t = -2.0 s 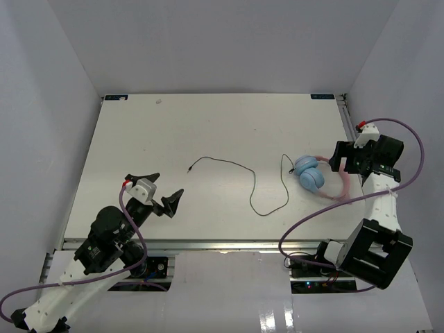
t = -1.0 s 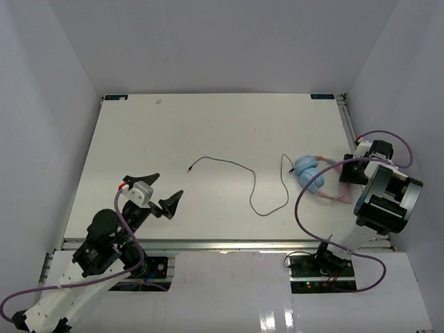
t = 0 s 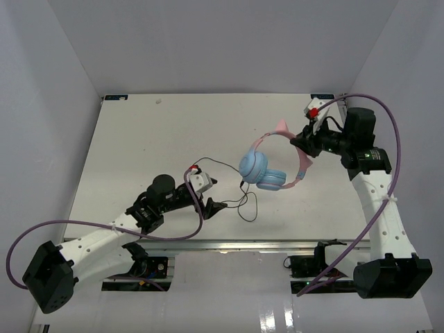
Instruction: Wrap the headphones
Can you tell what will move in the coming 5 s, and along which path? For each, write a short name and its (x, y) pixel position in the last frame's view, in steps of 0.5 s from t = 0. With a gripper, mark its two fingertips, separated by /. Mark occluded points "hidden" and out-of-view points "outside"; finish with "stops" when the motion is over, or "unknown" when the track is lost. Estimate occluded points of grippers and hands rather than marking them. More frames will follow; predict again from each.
blue and pink headphones: (273, 159) (271, 132) (270, 121) (270, 119) (269, 118) (269, 119) (261, 158) (271, 171) (254, 173) (248, 158) (243, 139)
black headphone cable: (229, 189) (229, 189) (229, 189) (228, 189) (228, 188) (228, 184) (222, 186) (211, 161) (208, 154) (209, 154) (210, 167)
robot's left gripper: (217, 182)/(227, 203) (233, 182)/(241, 205) (220, 170)/(236, 189) (204, 166)/(219, 186) (234, 210)/(237, 232) (240, 216)/(240, 216) (225, 174)/(225, 174) (208, 146)/(208, 146) (212, 131)/(212, 131) (221, 140)/(221, 140) (232, 160)/(232, 160)
robot's right gripper: (291, 140)/(292, 139) (288, 117)/(289, 115) (293, 96)/(294, 95) (291, 99)/(293, 97) (290, 99)/(291, 97) (290, 99)/(291, 98) (278, 129)/(279, 127) (287, 146)/(288, 144) (276, 151)/(277, 149) (278, 140)/(280, 139) (267, 126)/(269, 125)

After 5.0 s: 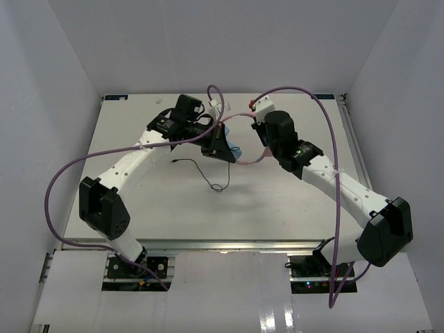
blue and pink headphones: (243, 139) (235, 151) (238, 151) (238, 142) (246, 127) (251, 115) (253, 113) (253, 115) (253, 117) (256, 118) (257, 128)
black headphone cable: (210, 167) (216, 155) (218, 151) (226, 160) (234, 157) (240, 144) (245, 140) (250, 141) (259, 143) (264, 147) (257, 151)
robot's left gripper: (235, 160)/(235, 160) (233, 127)/(233, 127) (252, 129)/(252, 129) (258, 151)/(258, 151) (251, 170)/(261, 172) (222, 191)/(235, 207) (239, 158)/(253, 176) (260, 162)/(260, 162) (266, 181)/(266, 181) (274, 207)/(274, 207) (255, 207)/(255, 207)
robot's right gripper: (265, 127)/(267, 126) (260, 143)/(262, 143) (264, 144)/(265, 144) (261, 140)/(262, 140) (267, 132)/(268, 133) (273, 118)/(275, 118) (278, 114)/(280, 115) (278, 118)/(279, 118) (278, 121)/(280, 121) (284, 121)/(286, 121) (279, 122)/(281, 122)

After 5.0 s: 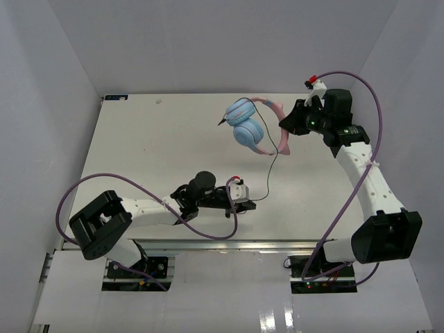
blue and pink headphones: (257, 126) (262, 148) (274, 173) (271, 188) (267, 169) (252, 152) (249, 129) (245, 129) (246, 129) (245, 132) (251, 153)
black headphone cable: (257, 151) (255, 162) (249, 180) (241, 185) (239, 174) (234, 163) (244, 146) (241, 133) (245, 135) (243, 134) (244, 154)
robot's left gripper: (256, 207)/(256, 207) (241, 187)/(241, 187) (223, 173)/(223, 173) (234, 161)/(234, 161) (241, 165)/(241, 165) (254, 160)/(255, 159) (262, 179)/(273, 183) (252, 187)/(252, 187) (238, 182)/(251, 199) (266, 185)/(267, 187) (249, 192)/(249, 192)
robot's right gripper: (280, 123)/(281, 123) (280, 131)/(281, 129) (283, 151)/(284, 150) (278, 164)/(279, 163) (282, 148)/(283, 146) (274, 141)/(276, 140) (274, 123)/(276, 123) (267, 127)/(269, 126) (270, 127)/(272, 126) (267, 129)/(269, 128) (267, 138)/(268, 137)

